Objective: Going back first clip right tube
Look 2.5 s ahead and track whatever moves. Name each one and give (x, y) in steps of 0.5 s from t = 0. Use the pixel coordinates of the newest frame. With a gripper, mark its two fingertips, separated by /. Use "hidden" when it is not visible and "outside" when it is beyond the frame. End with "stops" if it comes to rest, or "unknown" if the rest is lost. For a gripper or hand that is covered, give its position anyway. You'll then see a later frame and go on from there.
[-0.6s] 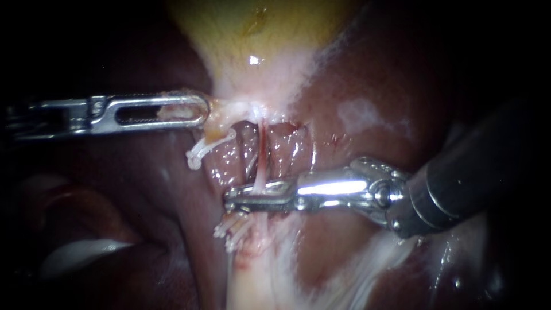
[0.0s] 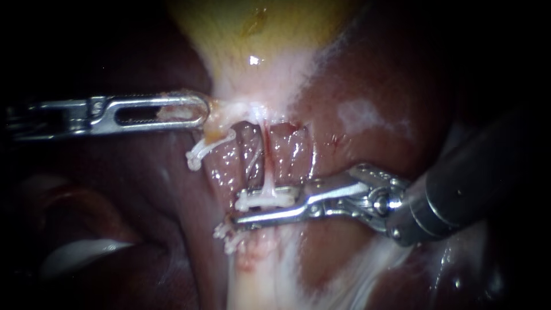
left gripper: (208, 112)/(206, 105) (208, 112)/(205, 105) (208, 113)/(205, 106) (219, 116)/(216, 109) (238, 121)/(235, 115) (253, 126)/(251, 119)
right gripper: (239, 194)/(232, 223) (265, 179)/(257, 216) (291, 165)/(281, 209) (309, 158)/(301, 206) (321, 155)/(318, 206) (331, 152)/(331, 206)

